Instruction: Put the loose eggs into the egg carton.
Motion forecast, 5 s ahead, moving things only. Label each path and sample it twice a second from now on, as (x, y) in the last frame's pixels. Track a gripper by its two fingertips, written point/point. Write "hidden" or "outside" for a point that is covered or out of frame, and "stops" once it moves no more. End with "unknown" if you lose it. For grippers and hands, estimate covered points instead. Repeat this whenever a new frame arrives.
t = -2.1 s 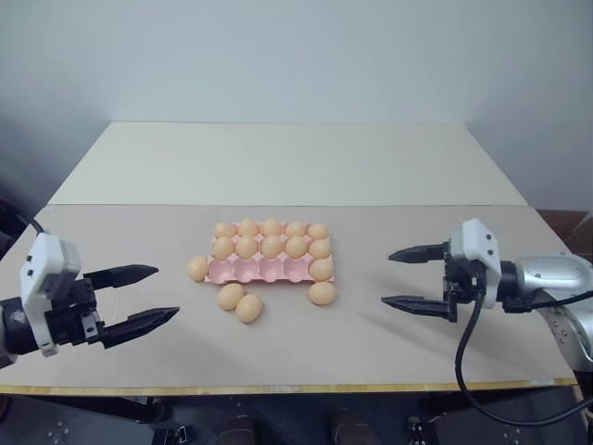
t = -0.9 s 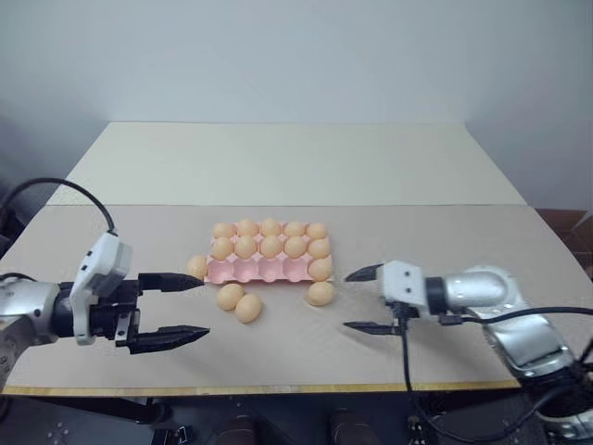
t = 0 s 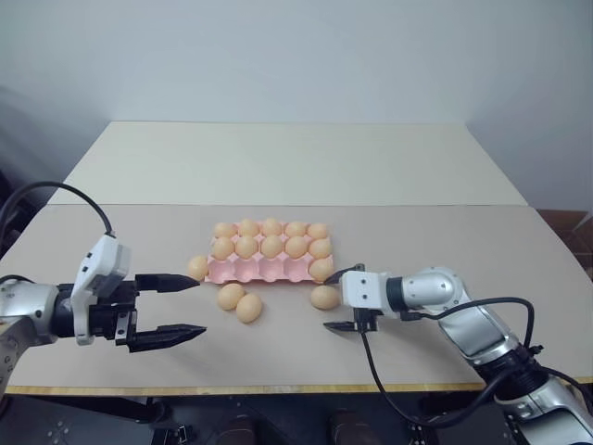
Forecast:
brown egg: (324, 298) (323, 304) (296, 256) (294, 267) stops
brown egg: (248, 308) (248, 308) (248, 308) (248, 308) (248, 308) (248, 308) (249, 308) (250, 308) (250, 307) (253, 300) (265, 279)
left gripper: (200, 283)/(207, 328) (197, 282)/(205, 327) (189, 239)/(202, 281) (182, 251)/(195, 291) (161, 279)/(172, 317) (160, 278)/(170, 318) (181, 278)/(188, 320) (251, 284)/(245, 330) (266, 294)/(257, 332) (270, 287)/(267, 314) (277, 253)/(282, 286)
right gripper: (323, 283)/(323, 324) (321, 293)/(319, 312) (296, 243)/(288, 264) (321, 242)/(312, 282) (384, 258)/(380, 306) (382, 262)/(377, 308) (376, 262)/(372, 309) (369, 259)/(364, 307) (368, 259)/(362, 307) (369, 254)/(362, 302) (369, 253)/(362, 300)

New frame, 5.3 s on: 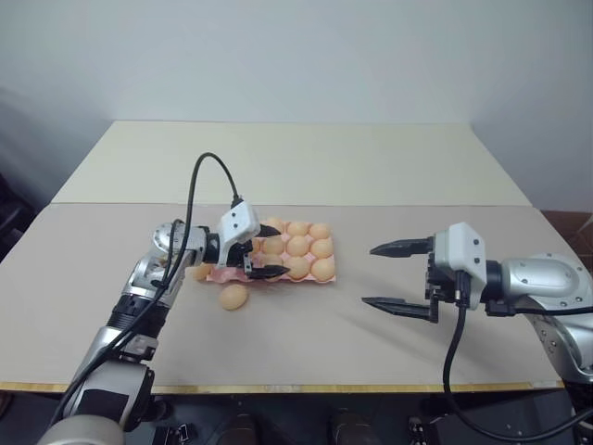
pink egg carton: (272, 254) (272, 254) (275, 253) (274, 254) (273, 254) (273, 254) (274, 254) (273, 253) (284, 253) stops
left gripper: (282, 233)/(291, 269) (215, 247)/(224, 286) (170, 265)/(183, 306) (184, 267)/(197, 308) (218, 271)/(232, 307) (233, 271)/(247, 305) (233, 273)/(246, 308) (231, 274)/(244, 311) (233, 280)/(240, 299) (237, 267)/(243, 286) (254, 252)/(261, 274)
right gripper: (370, 252)/(361, 299) (377, 247)/(368, 292) (389, 245)/(379, 289) (389, 247)/(380, 291) (389, 242)/(377, 286) stops

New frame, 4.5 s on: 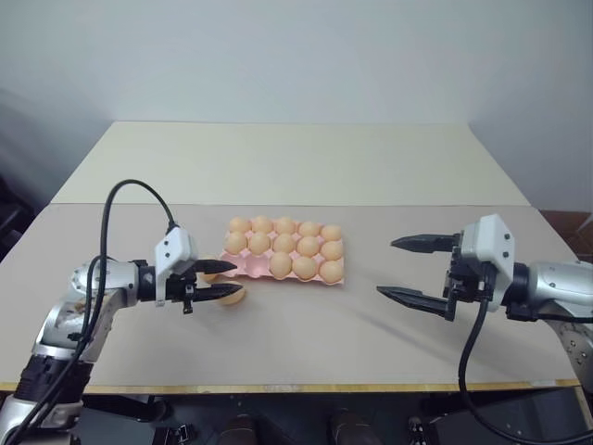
brown egg: (231, 294) (232, 296) (237, 299) (239, 296) (244, 279) (257, 268) stops
left gripper: (237, 267)/(243, 286) (254, 252)/(261, 274) (238, 274)/(241, 310) (245, 279)/(249, 312) (247, 263)/(256, 287) (261, 239)/(274, 272) (220, 234)/(233, 272) (172, 248)/(187, 287) (169, 258)/(184, 297) (190, 256)/(201, 292) (210, 254)/(217, 287)

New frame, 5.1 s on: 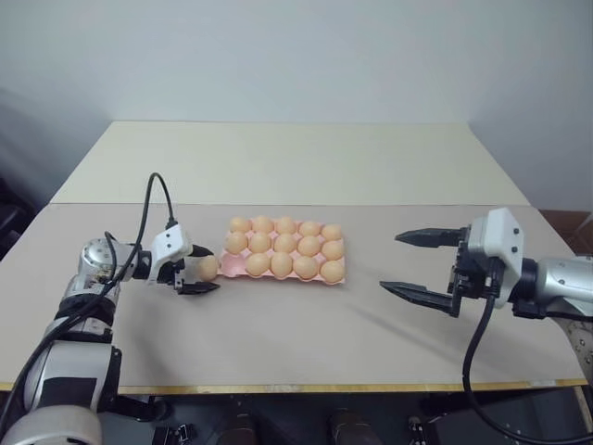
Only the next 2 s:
brown egg: (208, 268) (209, 258) (207, 248) (218, 254) (230, 261)
left gripper: (214, 254)/(221, 286) (218, 244)/(223, 271) (219, 237)/(222, 260) (199, 239)/(210, 267) (180, 242)/(198, 275)

